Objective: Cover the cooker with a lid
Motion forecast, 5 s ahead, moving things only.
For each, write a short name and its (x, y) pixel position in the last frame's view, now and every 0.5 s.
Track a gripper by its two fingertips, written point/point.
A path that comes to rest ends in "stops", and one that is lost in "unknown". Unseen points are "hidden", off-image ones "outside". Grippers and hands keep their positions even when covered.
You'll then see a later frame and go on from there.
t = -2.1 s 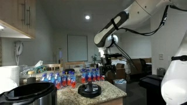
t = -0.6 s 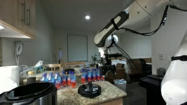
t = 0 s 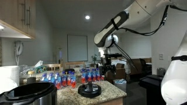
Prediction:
gripper: (115, 78)/(106, 81) (103, 75)/(94, 73) (96, 73)/(88, 70) (97, 78)/(89, 76) (97, 80)/(89, 77) (96, 84)/(89, 80) (94, 86)/(88, 81) (91, 85)/(85, 79) (87, 86)/(82, 80) (86, 86)/(82, 80) (85, 86)/(83, 84)

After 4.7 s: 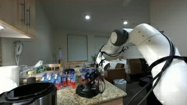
black cooker lid: (87, 90) (86, 91) (85, 92) (85, 92) (88, 90) (89, 84) (89, 77) (87, 75) (84, 74) (76, 69) (59, 70)
gripper: (86, 86)/(82, 81) (84, 86)/(83, 85) (83, 85)/(82, 85) (83, 87)/(83, 87) (85, 85)/(85, 85) (85, 79)/(85, 79) (86, 71)/(86, 71) (86, 74)/(86, 74) (83, 69)/(82, 69) (75, 61)/(75, 61) (58, 61)/(57, 60)

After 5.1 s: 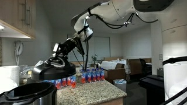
black cooker lid: (53, 70) (41, 75) (29, 80) (27, 88) (28, 85) (25, 83) (24, 83) (24, 83) (25, 84) (26, 85) (27, 86)
gripper: (52, 61)/(52, 61) (27, 65)/(26, 64) (24, 69)/(23, 68) (27, 80)/(26, 79) (26, 76)/(25, 75) (20, 73)/(19, 73) (21, 74)/(20, 73) (23, 74)/(22, 74) (24, 76)/(24, 75) stops

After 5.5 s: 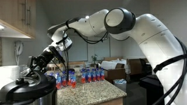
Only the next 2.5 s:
gripper: (27, 77)/(26, 77) (31, 79)/(23, 73) (35, 75)/(22, 66) (37, 73)/(24, 63) (45, 68)/(33, 59) (69, 56)/(59, 52)

